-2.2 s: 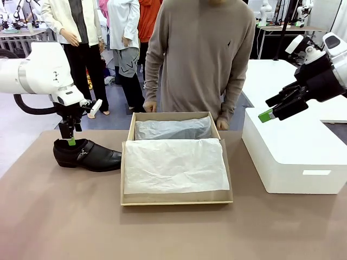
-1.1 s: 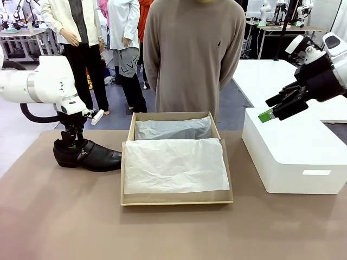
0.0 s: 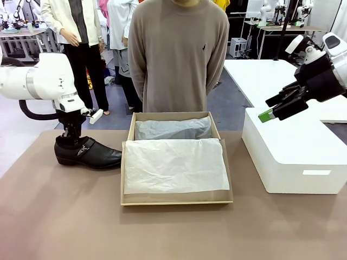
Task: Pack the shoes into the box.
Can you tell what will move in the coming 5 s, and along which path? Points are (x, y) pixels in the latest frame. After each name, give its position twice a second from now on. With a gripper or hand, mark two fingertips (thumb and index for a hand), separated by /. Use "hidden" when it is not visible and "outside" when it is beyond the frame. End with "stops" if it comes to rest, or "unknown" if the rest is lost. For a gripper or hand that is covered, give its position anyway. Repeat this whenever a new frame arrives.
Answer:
black leather shoe: (87, 153) (85, 146) (82, 137) (77, 127) (72, 117) (80, 112) (96, 106) (99, 105) (103, 105) (120, 101) (135, 100)
robot's left gripper: (76, 149)/(77, 149) (75, 146)/(75, 145) (60, 124)/(60, 123) (55, 116)/(54, 116) (55, 117)/(55, 117) (62, 114)/(61, 114) (82, 107)/(81, 107) (87, 107)/(86, 107) (88, 107)/(87, 107) (111, 103)/(110, 104) (131, 103)/(130, 103)

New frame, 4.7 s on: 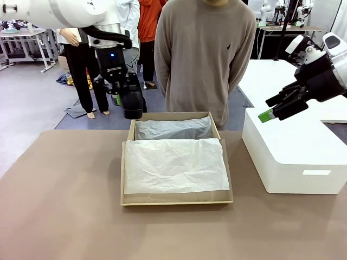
black leather shoe: (131, 99) (138, 100) (146, 103) (154, 106) (163, 108) (168, 112) (173, 115) (178, 120) (178, 123) stops
robot's left gripper: (123, 103)/(122, 103) (131, 104)/(130, 104) (133, 104)/(132, 104) (159, 107)/(158, 108) (168, 112)/(167, 112) (171, 115)/(170, 115) (187, 119)/(186, 120) (193, 125)/(193, 126) (193, 128)/(193, 129) stops

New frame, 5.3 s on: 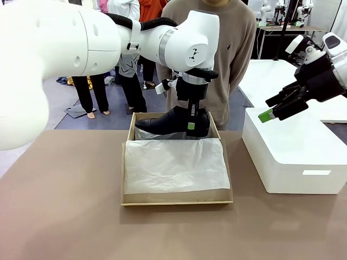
black leather shoe: (175, 122) (176, 126) (177, 130) (178, 134) (178, 140) (178, 142) (178, 142) (178, 142) (178, 142) (178, 142) (179, 140)
white tissue paper: (175, 165) (175, 165) (175, 164) (175, 163) (175, 155) (175, 152) stops
hand on the right: outside outside outside outside outside outside (217, 121)/(220, 126) (203, 118)/(205, 126) (197, 127)/(197, 135) (189, 135)/(194, 140) (187, 127)/(185, 132)
robot's left gripper: (192, 127)/(192, 127) (193, 129)/(193, 129) (195, 136)/(195, 137) (195, 139)/(195, 139) (195, 130)/(195, 136) (191, 112)/(192, 123) (192, 111)/(193, 124) (192, 111)/(193, 124) (192, 107)/(184, 118) (173, 97)/(149, 102) (158, 99)/(130, 99)

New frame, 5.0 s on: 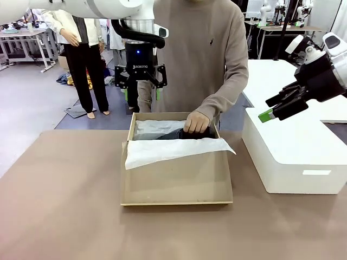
black leather shoe: (179, 140) (180, 132) (177, 132) (175, 134) (175, 138) (175, 141) hidden hidden hidden hidden hidden
white tissue paper: (174, 150) (176, 153) (176, 155) (176, 156) (176, 156) (176, 156) (175, 142) (174, 131) (175, 129) stops
hand on the left: outside (161, 105)/(157, 110) (159, 117)/(153, 124) (159, 123)/(151, 130) (160, 124)/(151, 132) (160, 126)/(150, 133) (157, 123)/(149, 130) (154, 121)/(147, 127) (161, 106)/(156, 111) (160, 107)/(156, 112) outside
hand on the right: (187, 127)/(185, 132) (187, 114)/(185, 120) (185, 120)/(184, 126) (185, 131)/(186, 139) (184, 146)/(189, 158) (184, 161)/(192, 177) (183, 135)/(185, 146) (181, 115)/(180, 121) (202, 99)/(203, 106) (221, 113)/(224, 117) (219, 125)/(221, 128)
robot's left gripper: (158, 99)/(130, 99) (161, 99)/(133, 100) (156, 99)/(129, 97) (124, 93)/(110, 88) (104, 98)/(106, 91) (107, 98)/(108, 91) (106, 98)/(110, 90) (89, 103)/(101, 93) (86, 106)/(91, 102) (88, 108)/(88, 108) (88, 108)/(88, 108)

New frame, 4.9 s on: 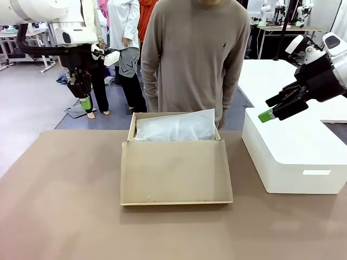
robot's left gripper: (87, 108)/(87, 108) (93, 113)/(93, 113) (100, 130)/(100, 130) (106, 145)/(106, 145) (106, 145)/(106, 145) (108, 151)/(108, 151) (115, 161)/(115, 161) (120, 168)/(120, 168) (126, 172)/(126, 172) (127, 174)/(127, 174) (129, 174)/(129, 174)

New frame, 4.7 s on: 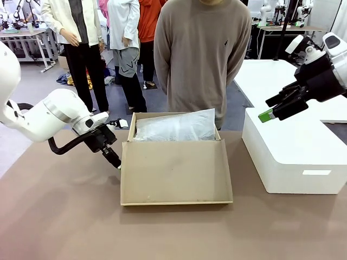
cardboard shoe box with hinged lid: (176, 159) (177, 159) (179, 153) (178, 143) (177, 131) (175, 125) (175, 138) stops
robot's left gripper: (128, 174)/(128, 174) (129, 174)/(129, 174) (130, 165)/(130, 165) (134, 151)/(134, 151) (134, 142)/(134, 142) (129, 127)/(129, 127) (122, 122)/(122, 122) (124, 122)/(124, 122) (124, 122)/(124, 122) (120, 120)/(119, 120) (111, 99)/(105, 96)
robot's right gripper: (267, 105)/(261, 118) (267, 105)/(261, 118) (267, 105)/(261, 118) (267, 105)/(261, 118) (267, 105)/(261, 119) (267, 105)/(261, 119) (267, 105)/(261, 118) (267, 105)/(261, 118) (267, 105)/(261, 118) (267, 105)/(260, 118) (242, 98)/(233, 112)

